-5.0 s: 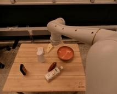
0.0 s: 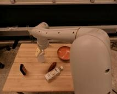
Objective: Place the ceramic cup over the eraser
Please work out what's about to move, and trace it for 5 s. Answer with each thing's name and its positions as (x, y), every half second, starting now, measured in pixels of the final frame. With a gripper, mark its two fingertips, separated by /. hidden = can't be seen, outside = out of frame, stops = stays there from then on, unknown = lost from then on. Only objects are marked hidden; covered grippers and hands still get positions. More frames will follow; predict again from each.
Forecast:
robot's right gripper: (38, 57)/(50, 47) (37, 57)/(50, 48) (37, 57)/(49, 48) (35, 57)/(48, 48) (35, 58)/(48, 49) (35, 58)/(47, 49) (35, 58)/(47, 49) stops

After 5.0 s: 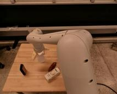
white ceramic cup: (41, 57) (40, 57) (39, 57) (38, 57) (37, 57) (36, 57) (35, 57) (34, 57) (34, 57) (33, 57) (32, 57)
robot's right gripper: (35, 59)/(47, 50) (34, 59)/(46, 50) (34, 60)/(46, 50) (35, 59)/(47, 50) (35, 58)/(46, 50) (34, 58)/(45, 50) (36, 58)/(44, 52) (38, 56)/(41, 54) (39, 55)/(40, 55) (36, 54)/(37, 53) (30, 54)/(31, 53)

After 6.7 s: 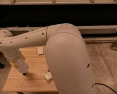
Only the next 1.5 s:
white ceramic cup: (22, 66) (23, 67) (23, 67) (29, 67)
robot's right gripper: (19, 65)/(22, 61) (15, 67)/(24, 56) (15, 67)/(23, 57) (18, 66)/(22, 61)

